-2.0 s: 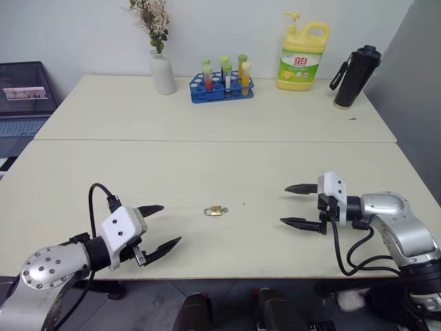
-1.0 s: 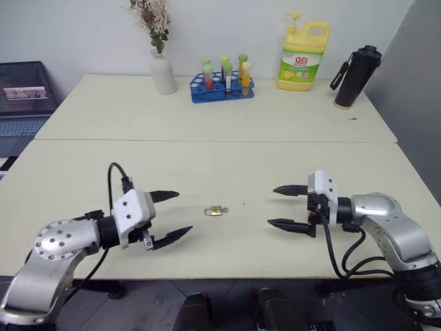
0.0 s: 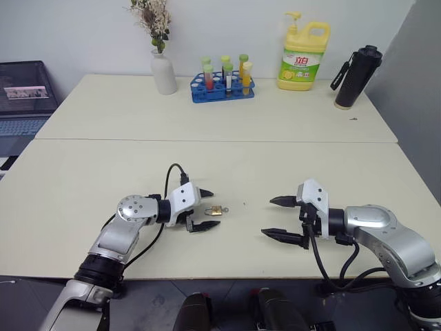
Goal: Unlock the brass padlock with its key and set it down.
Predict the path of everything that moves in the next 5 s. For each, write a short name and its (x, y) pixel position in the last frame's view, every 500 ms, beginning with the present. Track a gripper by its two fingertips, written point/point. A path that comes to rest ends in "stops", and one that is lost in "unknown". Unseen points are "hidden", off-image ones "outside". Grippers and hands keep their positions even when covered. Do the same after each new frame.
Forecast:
brass padlock: (214, 211) (216, 214) (219, 210) (231, 194) (234, 198) stops
small silver key: (225, 210) (226, 212) (229, 208) (244, 193) (247, 199) (248, 194) stops
left gripper: (214, 194)/(220, 222) (220, 209)/(222, 219) (223, 204)/(225, 216) (237, 187)/(236, 200) (242, 191)/(239, 202) (242, 186)/(240, 197) stops
right gripper: (269, 201)/(260, 230) (269, 201)/(260, 230) (270, 196)/(261, 226) (274, 186)/(263, 215) (261, 185)/(251, 206) (251, 188)/(246, 200) (247, 192)/(245, 195) (246, 193)/(245, 195) (244, 194)/(242, 195) (250, 189)/(246, 195) (250, 183)/(242, 198)

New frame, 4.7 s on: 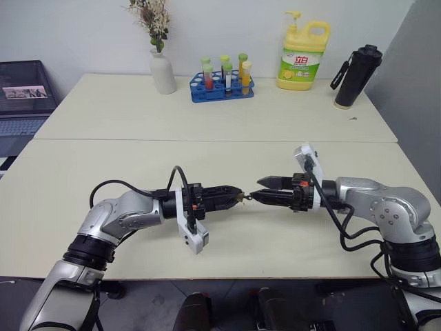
brass padlock: (236, 197) (235, 194) (234, 192) (233, 193) (235, 191) (239, 188) (237, 190) (237, 189) (237, 187) stops
left gripper: (242, 190)/(239, 201) (241, 186)/(238, 198) (241, 185)/(238, 197) (241, 185)/(238, 203) (231, 167)/(236, 195) (219, 154)/(227, 175) (228, 178)/(227, 182) (235, 186)/(234, 189) (234, 188)/(234, 191) (234, 183)/(234, 187) (220, 175)/(222, 189)
right gripper: (257, 181)/(249, 194) (245, 184)/(237, 200) (238, 186)/(231, 200) (235, 189)/(232, 195) (238, 187)/(234, 194) (243, 185)/(240, 193) (240, 185)/(238, 194) (240, 185)/(237, 194) (240, 185)/(237, 194) (241, 185)/(238, 194) (244, 186)/(240, 194)

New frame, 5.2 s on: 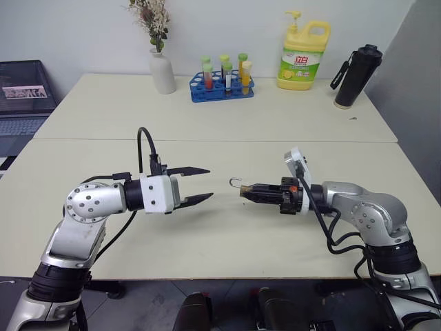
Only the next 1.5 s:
brass padlock: (242, 188) (240, 206) (243, 211) (242, 212)
left gripper: (211, 171)/(214, 193) (215, 193)/(215, 226) (218, 203)/(216, 237) (202, 201)/(207, 234)
right gripper: (246, 187)/(242, 194) (243, 205)/(239, 212) (244, 211)/(239, 216) (270, 198)/(261, 218)

